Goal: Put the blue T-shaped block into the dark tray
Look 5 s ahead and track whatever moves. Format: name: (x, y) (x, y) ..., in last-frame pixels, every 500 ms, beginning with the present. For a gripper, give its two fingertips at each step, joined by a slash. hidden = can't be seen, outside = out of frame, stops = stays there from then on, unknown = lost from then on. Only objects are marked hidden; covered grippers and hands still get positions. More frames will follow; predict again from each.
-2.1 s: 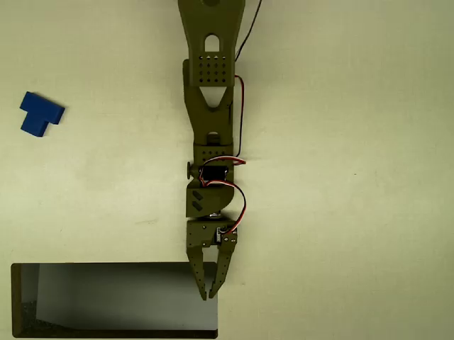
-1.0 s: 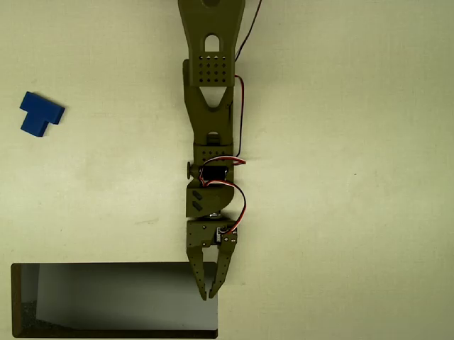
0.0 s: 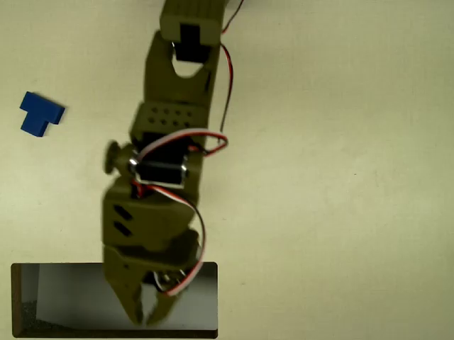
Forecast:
blue T-shaped block: (41, 113) (41, 113) (41, 113) (48, 120) (65, 137) (129, 186) (148, 197) (164, 207) (178, 216) stops
olive green robot gripper: (139, 325)/(148, 326) (10, 114)/(16, 116) (3, 99)/(8, 99) (9, 105)/(12, 103) (30, 136)/(35, 133) (99, 192)/(103, 189) (116, 207)/(120, 204) (132, 217)/(135, 214) (140, 244)/(145, 241) (139, 263)/(147, 261) (190, 181)/(197, 181)

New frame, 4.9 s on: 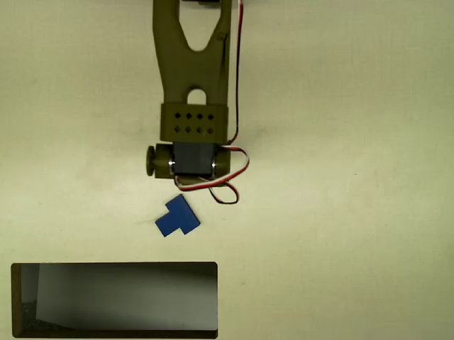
olive green robot gripper: (192, 177)/(199, 177) (185, 192)/(192, 192) (176, 210)/(182, 210) (152, 247)/(158, 248) (129, 287)/(136, 287) (166, 311)/(173, 310) (192, 302)/(198, 300) stops

